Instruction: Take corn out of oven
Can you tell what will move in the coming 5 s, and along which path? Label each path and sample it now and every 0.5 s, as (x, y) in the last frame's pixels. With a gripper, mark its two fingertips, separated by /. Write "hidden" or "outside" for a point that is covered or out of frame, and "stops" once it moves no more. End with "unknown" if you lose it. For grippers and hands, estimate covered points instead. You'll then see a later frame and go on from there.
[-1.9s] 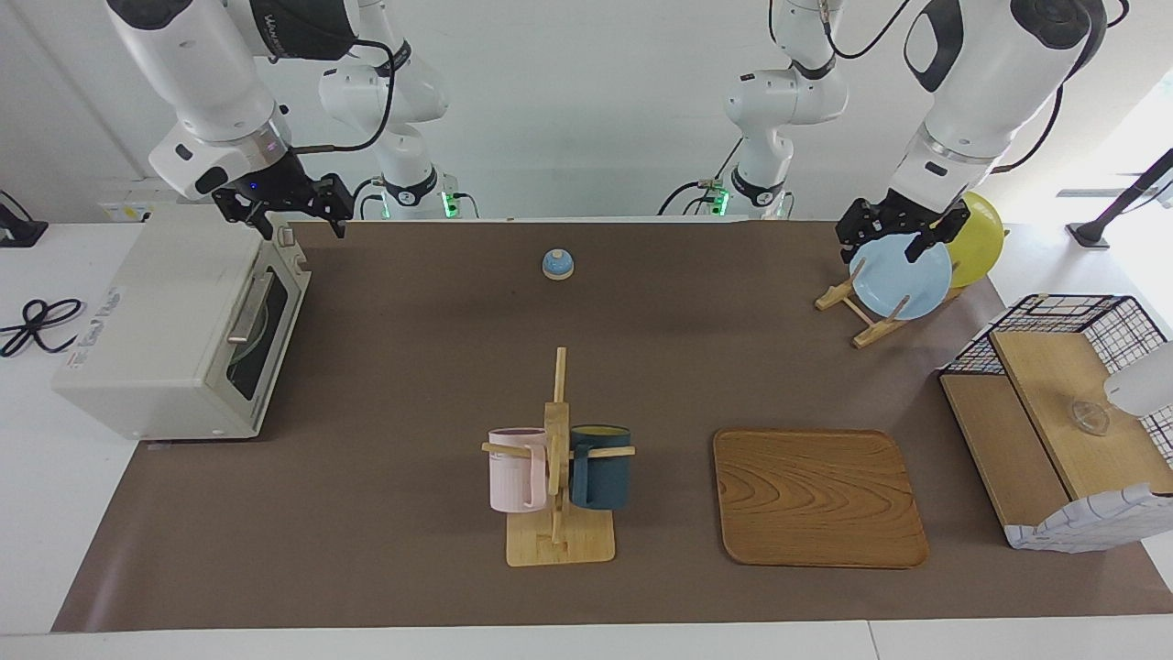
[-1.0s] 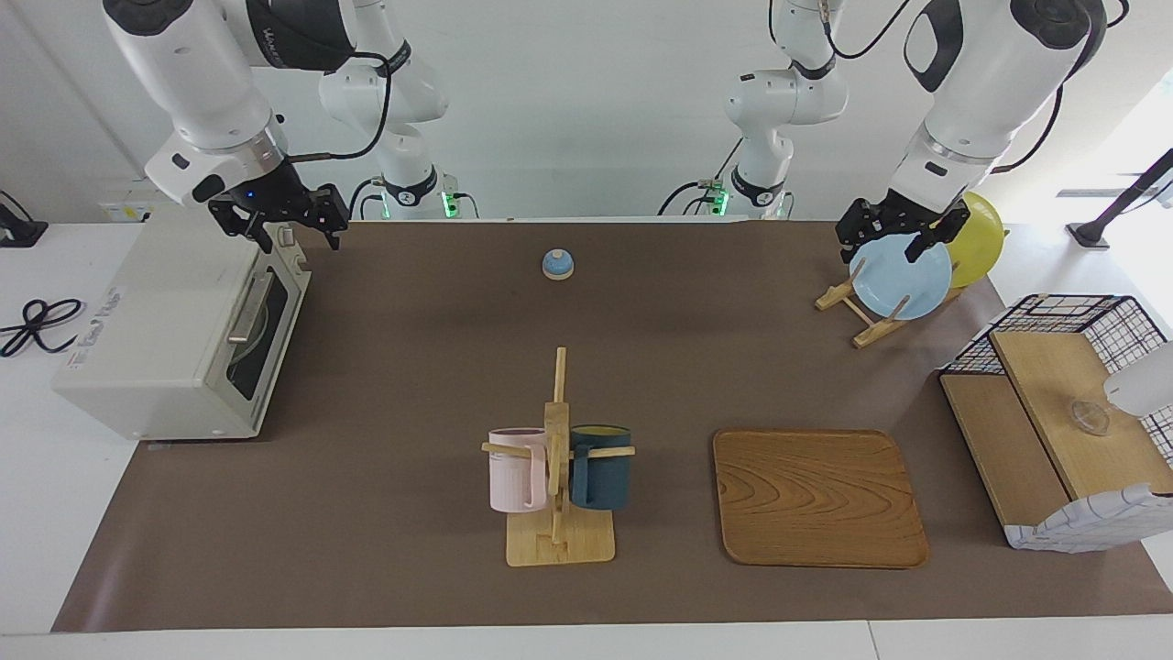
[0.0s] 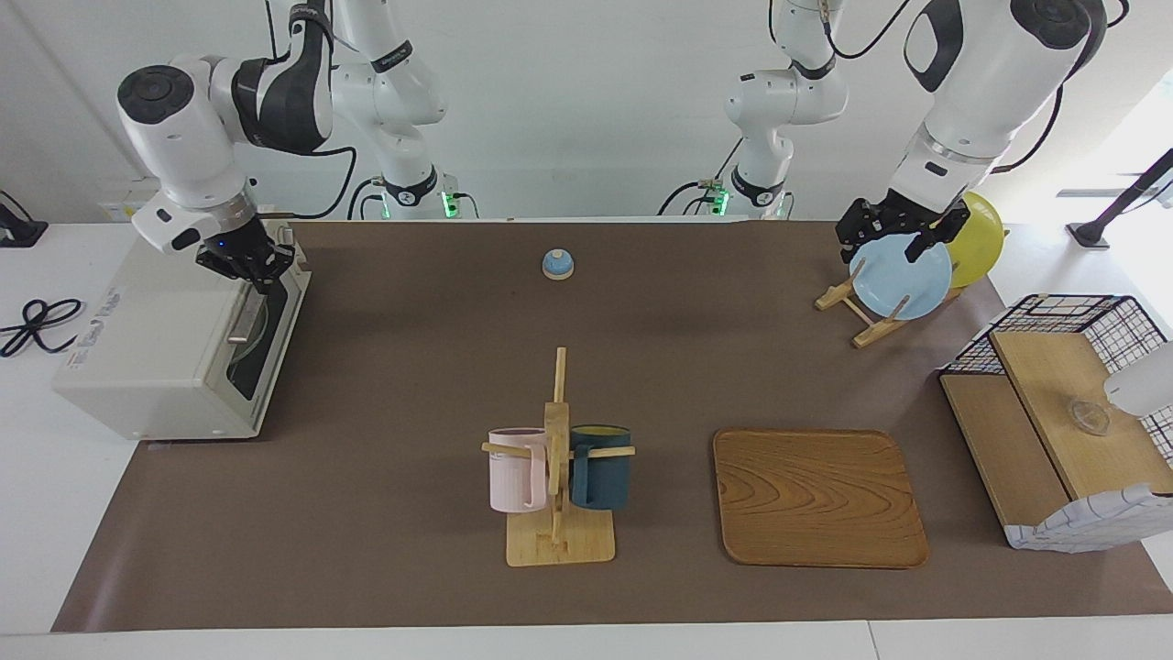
toaster oven door: (268, 335) (268, 335) (271, 336) (288, 343) (310, 354) (318, 359) stops
light green plate: hidden hidden hidden (238, 328) (251, 330) (257, 332) stops
yellow corn cob: hidden hidden hidden (233, 323) (248, 323) (258, 326) stops
robot's right gripper: (260, 291)/(261, 291) (256, 297)/(257, 297) (277, 302)/(278, 302) (328, 321)/(329, 321) (366, 351)/(366, 351) (373, 366)/(373, 366) (350, 357)/(383, 357) (317, 322)/(359, 323) (306, 321)/(338, 321) (307, 321)/(331, 320) (310, 318)/(313, 318)

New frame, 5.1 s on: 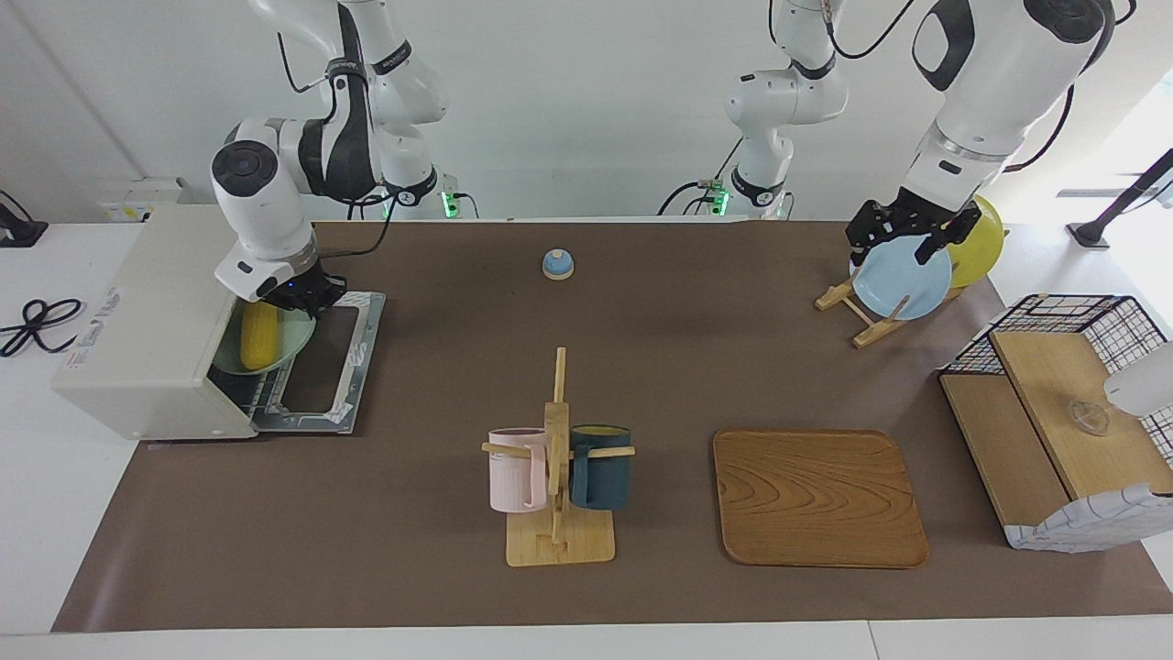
light green plate: (264, 332) (318, 318) (386, 292) (499, 308) (557, 347) (566, 350) stops
yellow corn cob: (260, 326) (302, 313) (370, 291) (484, 304) (542, 343) (553, 346) stops
robot's left gripper: (860, 262)/(919, 259) (859, 262)/(918, 259) (859, 262)/(918, 259) (860, 263)/(919, 260) (862, 264)/(921, 260) (862, 264)/(921, 260) (854, 264)/(913, 261) (767, 281)/(824, 283) (709, 290)/(764, 293) (607, 328)/(659, 334) (555, 349)/(604, 357)
robot's right gripper: (312, 316)/(315, 316) (371, 297)/(373, 296) (478, 274)/(479, 274) (552, 301)/(553, 301) (605, 347)/(606, 347) (604, 344)/(628, 346) (544, 331)/(576, 335) (481, 332)/(494, 333) (408, 328)/(422, 329) (380, 331)/(392, 331) (377, 326)/(379, 326)

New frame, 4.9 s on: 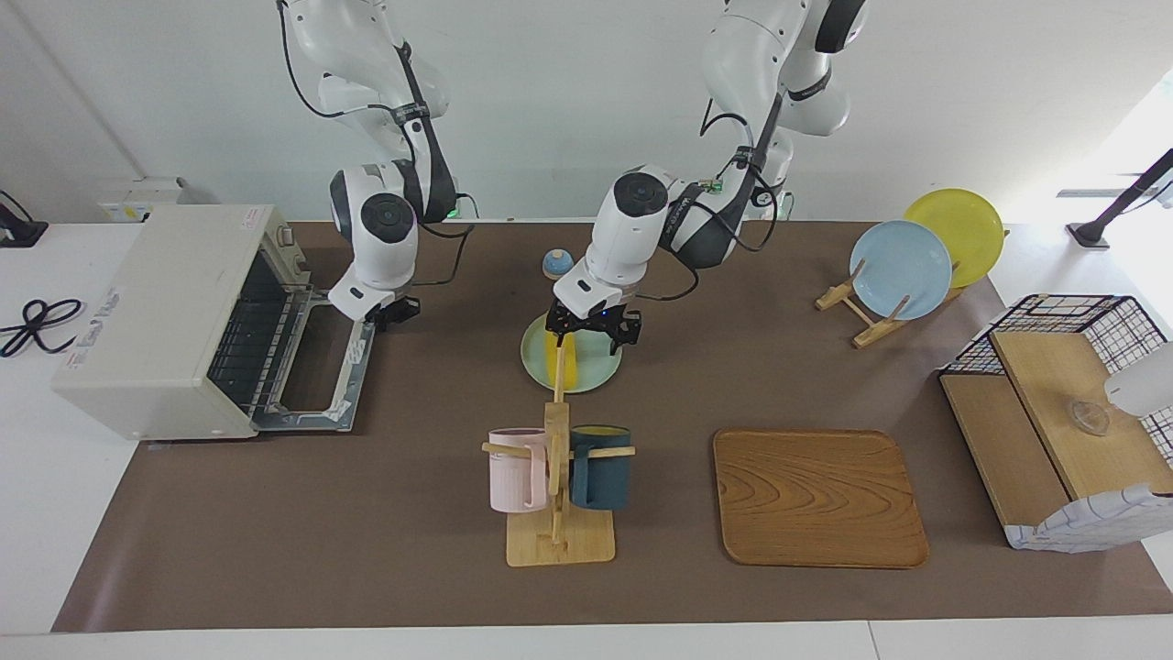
toaster oven door: (321, 359) (312, 355) (283, 343) (266, 335) stops
yellow corn cob: (559, 346) (559, 346) (559, 346) (561, 346) (572, 346) (631, 357) (752, 402) (808, 471) (810, 492) stops
robot's left gripper: (562, 346)/(611, 353) (547, 352)/(594, 360) (543, 349)/(590, 359) (537, 349)/(583, 359) (546, 353)/(572, 357) (609, 345)/(639, 346) (752, 399)/(782, 397) (800, 484)/(828, 481) (792, 500)/(820, 497) (790, 501)/(839, 496) (835, 463)/(888, 456)
robot's right gripper: (378, 329)/(380, 329) (362, 314)/(364, 314) (267, 275)/(270, 275) (248, 277)/(261, 277) (273, 270)/(319, 265) (292, 244)/(342, 242) (273, 242)/(340, 240) (267, 241)/(334, 242) (259, 251)/(324, 253) stops

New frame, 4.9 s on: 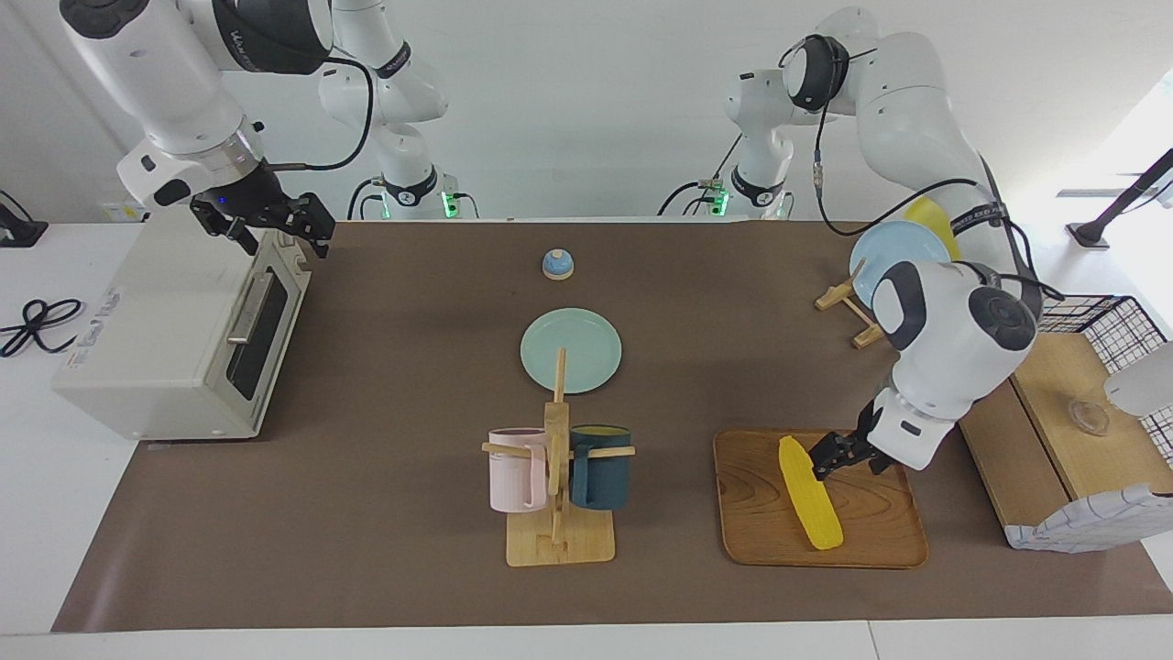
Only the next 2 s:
robot's left gripper: (820, 479)/(872, 473) (858, 375)/(914, 367) (866, 269)/(923, 262) (846, 260)/(901, 254) (852, 252)/(909, 246)

